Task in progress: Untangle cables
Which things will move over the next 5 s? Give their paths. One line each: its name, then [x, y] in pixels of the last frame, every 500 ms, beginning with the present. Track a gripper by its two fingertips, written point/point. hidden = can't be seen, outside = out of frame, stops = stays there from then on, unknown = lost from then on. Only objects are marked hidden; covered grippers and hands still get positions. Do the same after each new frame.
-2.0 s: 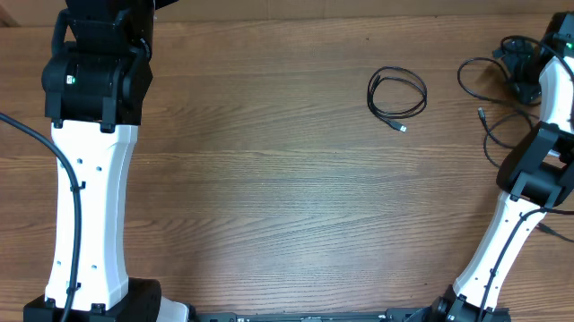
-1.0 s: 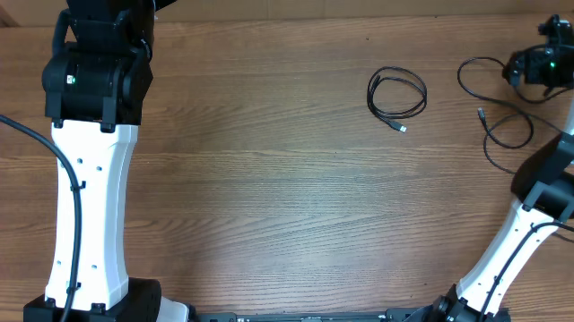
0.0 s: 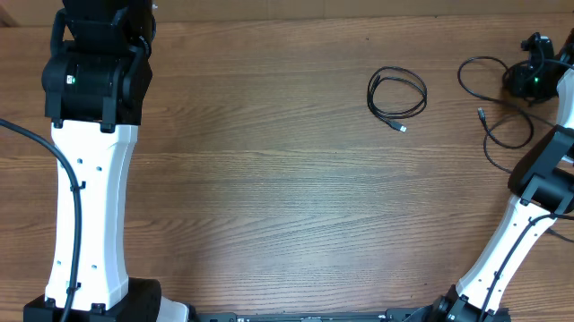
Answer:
coiled black USB cable: [396, 97] [396, 97] [396, 97] [396, 97] [396, 97] [396, 97] [397, 97] [417, 100] [447, 104] stops
wavy black cable: [506, 101] [515, 83] [520, 47] stops
robot's left gripper: outside outside outside outside outside [11, 1]/outside outside outside outside outside outside
robot's right gripper: [507, 84]/[513, 84] [542, 48]/[542, 48] outside [480, 15]/[511, 35] [406, 78]/[438, 104] [408, 102]/[437, 129] [404, 108]/[431, 135] [464, 118]/[489, 147] [462, 111]/[490, 139] outside/[563, 12] outside

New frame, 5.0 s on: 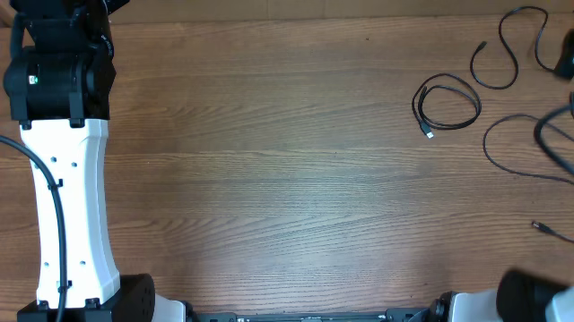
robot's left gripper: outside outside [80, 57]/[135, 31] stops
robot's right gripper: outside [508, 111]/[563, 133] [501, 104]/[551, 125] [501, 104]/[551, 125] [498, 111]/[548, 131] [489, 68]/[537, 83] [464, 54]/[530, 53] [440, 159]/[496, 155] [427, 175]/[480, 171] [427, 180]/[480, 177] [428, 180]/[481, 178]

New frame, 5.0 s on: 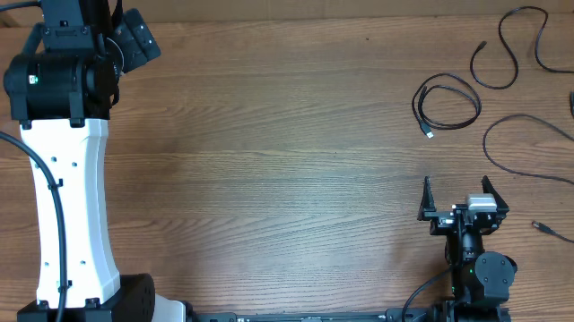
robot's left gripper: [81, 61]/[136, 35] [81, 61]/[136, 35] [81, 61]/[136, 35] [81, 61]/[136, 35] [43, 64]/[103, 29] [101, 124]/[171, 126] [152, 165]/[210, 176] [161, 175]/[214, 185] [164, 184]/[213, 193] stops

